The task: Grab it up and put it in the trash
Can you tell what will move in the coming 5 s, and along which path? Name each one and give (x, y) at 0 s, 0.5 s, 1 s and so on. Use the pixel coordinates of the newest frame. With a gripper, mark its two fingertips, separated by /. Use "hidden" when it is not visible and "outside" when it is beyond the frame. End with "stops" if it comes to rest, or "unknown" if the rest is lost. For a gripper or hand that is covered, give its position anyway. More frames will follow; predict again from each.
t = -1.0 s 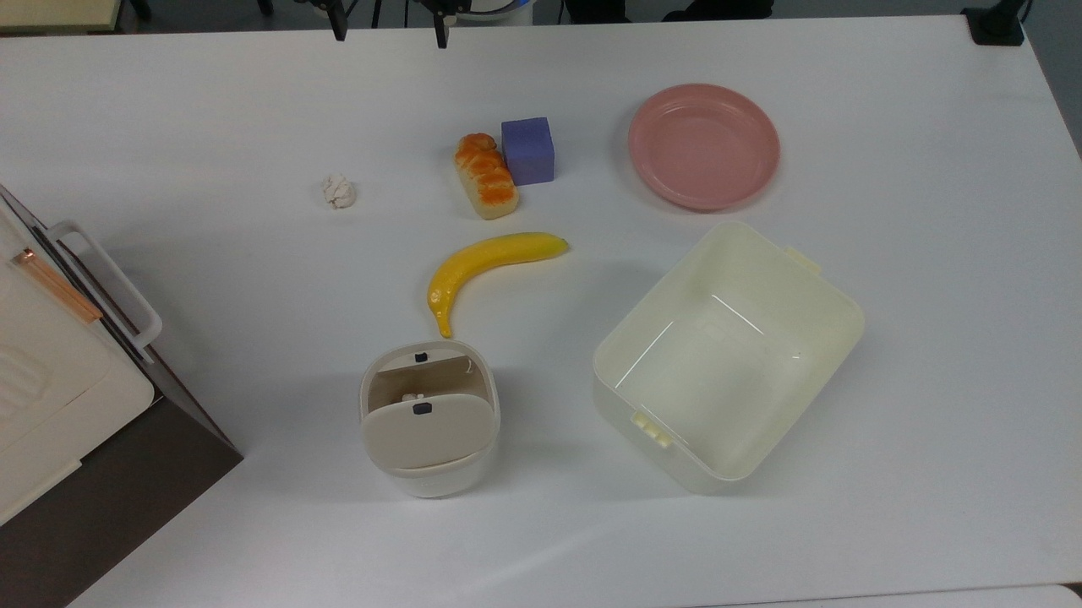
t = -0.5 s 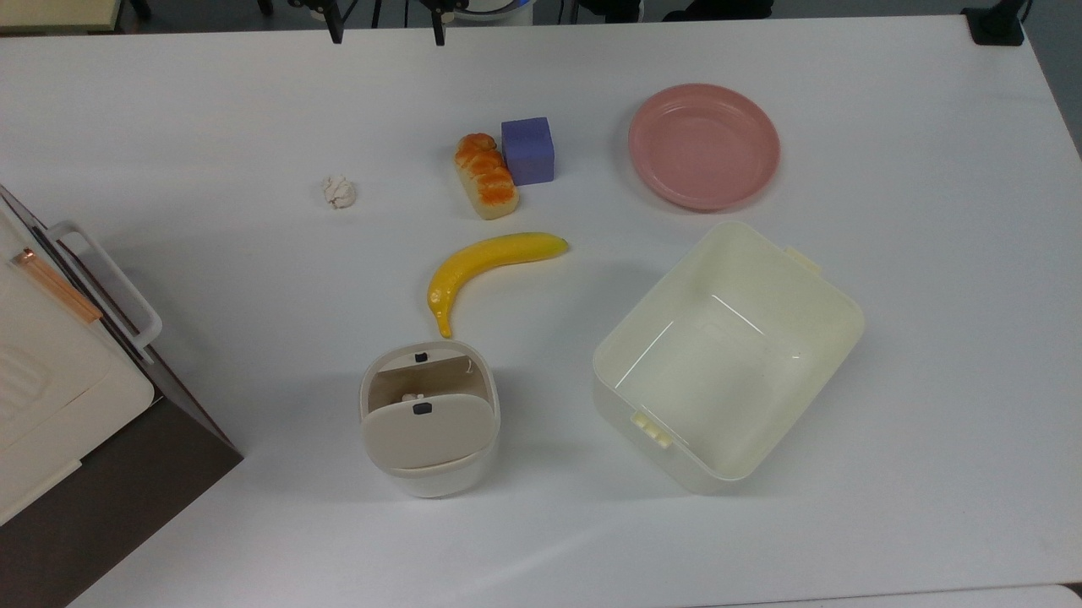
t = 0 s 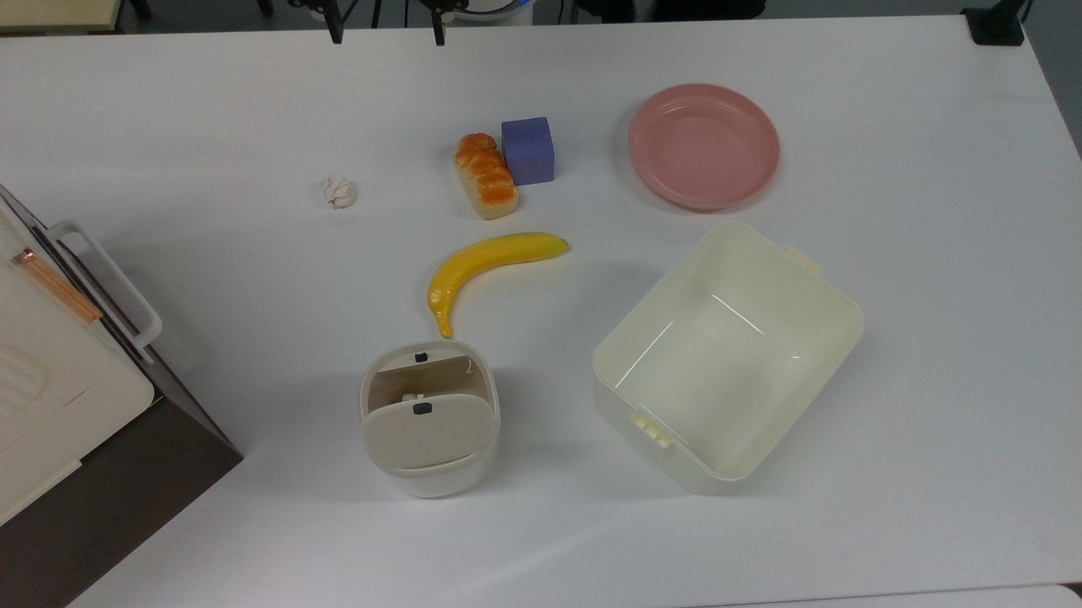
gripper: (343, 38)/(435, 40) (343, 38)/(435, 40) (339, 38)/(431, 39) (339, 38)/(431, 39) (328, 31)/(419, 33) (324, 30)/(415, 32) (321, 29)/(412, 31) (287, 34)/(365, 38) (305, 115)/(375, 124) (302, 177)/(369, 189) (296, 180)/(364, 191)

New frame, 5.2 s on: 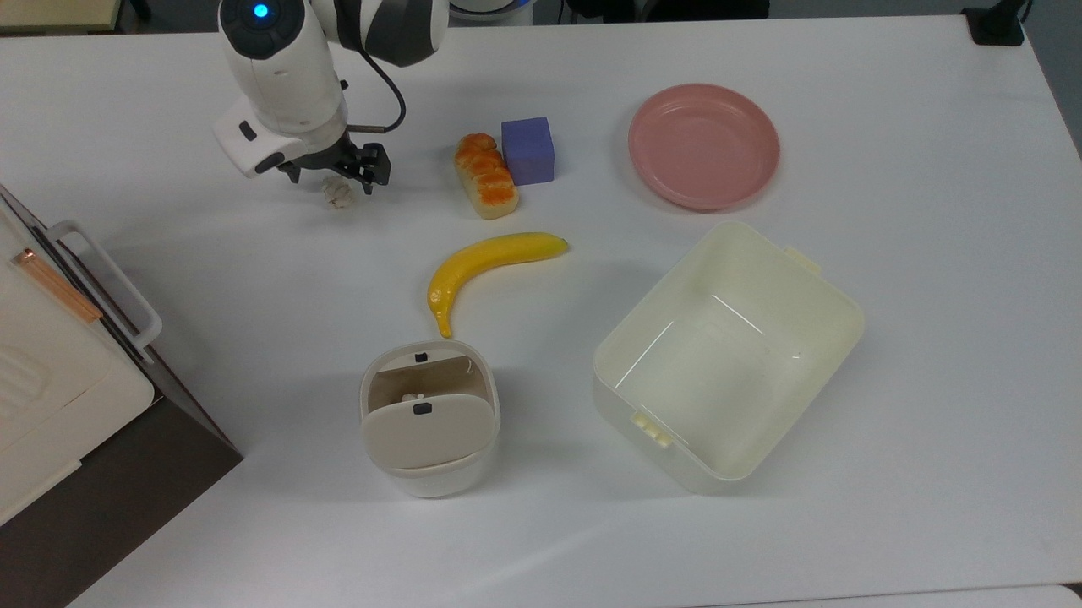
crumpled white paper ball: (338, 193) (335, 193) (337, 203) (364, 209) (406, 219) (418, 273) (413, 342) hidden hidden hidden hidden
gripper: (301, 183)/(366, 193) (316, 190)/(354, 196) (327, 204)/(344, 206) (355, 211)/(374, 214) (401, 200)/(420, 206) (423, 258)/(440, 267) (415, 333)/(430, 344) (426, 345)/(454, 367) (398, 297)/(468, 345) (380, 151)/(467, 179) (365, 43)/(458, 58)

